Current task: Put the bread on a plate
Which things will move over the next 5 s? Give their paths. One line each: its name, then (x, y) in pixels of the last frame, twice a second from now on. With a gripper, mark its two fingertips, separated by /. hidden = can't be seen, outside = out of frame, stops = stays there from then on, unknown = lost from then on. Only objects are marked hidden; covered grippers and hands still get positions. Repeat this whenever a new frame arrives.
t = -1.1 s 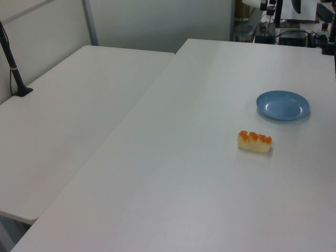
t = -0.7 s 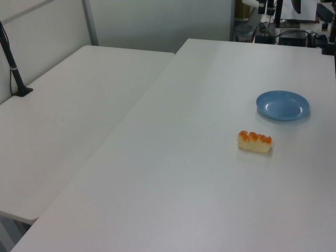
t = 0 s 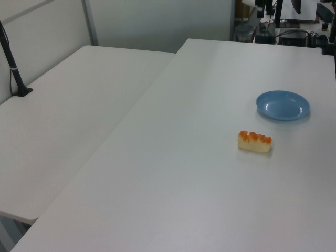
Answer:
bread with orange-brown top: (255, 142) (255, 142) (255, 142) (255, 142) (255, 142) (255, 142) (255, 142) (255, 142) (255, 142) (255, 142) (254, 132)
gripper: (269, 12)/(261, 19) (269, 12)/(261, 19) (269, 17)/(261, 24) (262, 34)/(255, 41) (255, 53)/(247, 63) (243, 83)/(232, 93) (247, 111)/(236, 123) (253, 121)/(246, 135) (255, 132)/(249, 147) (254, 141)/(251, 149) (253, 132)/(250, 138)

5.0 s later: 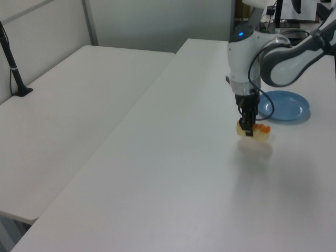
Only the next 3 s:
bread with orange-brown top: (254, 131) (258, 106) (268, 94) (277, 100) (278, 107) stops
gripper: (253, 130)/(250, 136) (258, 106)/(255, 111) (269, 92)/(266, 97) (279, 97)/(274, 106) (280, 89)/(275, 102) (258, 60)/(251, 72) (246, 54)/(237, 64)

